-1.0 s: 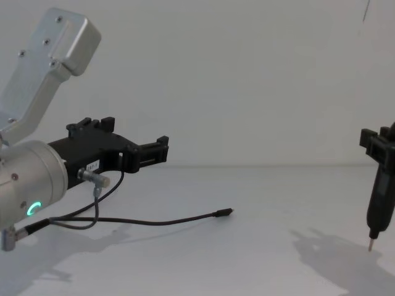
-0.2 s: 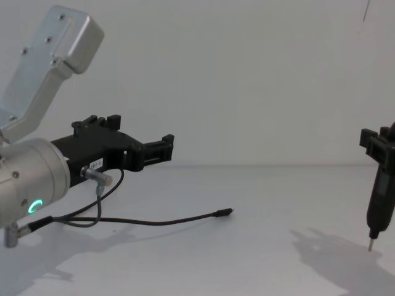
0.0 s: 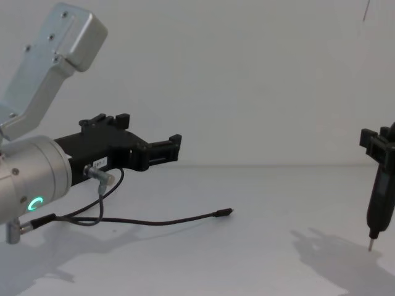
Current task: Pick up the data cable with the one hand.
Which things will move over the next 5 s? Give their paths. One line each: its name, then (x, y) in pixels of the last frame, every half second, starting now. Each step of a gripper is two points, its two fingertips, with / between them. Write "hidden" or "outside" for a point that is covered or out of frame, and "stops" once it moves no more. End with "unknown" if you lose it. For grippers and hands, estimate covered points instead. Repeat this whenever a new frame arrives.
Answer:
left gripper: (125, 120)/(177, 140) (149, 123)/(195, 148) (160, 129)/(197, 158) (154, 136)/(183, 168) (154, 148)/(181, 180) (155, 161)/(182, 193) (155, 174)/(184, 205) (161, 183)/(188, 213) (168, 190)/(194, 219) (173, 196)/(195, 222) (176, 202)/(192, 221)

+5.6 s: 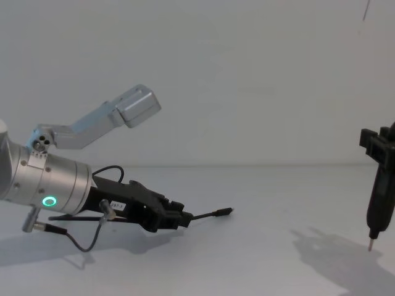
black data cable: (120, 210) (121, 207) (126, 190) (129, 178) (132, 174) (135, 176) stops
black voltage tester pen: (384, 188) (384, 188) (384, 188) (384, 188) (384, 184) (380, 158) (367, 118) (353, 94) (345, 72) (340, 58) (337, 57)
left gripper: (181, 208)/(188, 220) (182, 208)/(185, 213) (186, 181)/(188, 185) (185, 156)/(188, 159) (187, 146)/(189, 150) (191, 147)/(194, 152) stops
right gripper: (364, 138)/(384, 134) (364, 138)/(384, 134) (364, 138)/(384, 134) (364, 138)/(384, 134) (365, 133)/(384, 130) (364, 106)/(384, 104) (354, 64)/(375, 64) (343, 38)/(364, 40) (339, 14)/(359, 16) (336, 0)/(356, 1) (335, 0)/(354, 0)

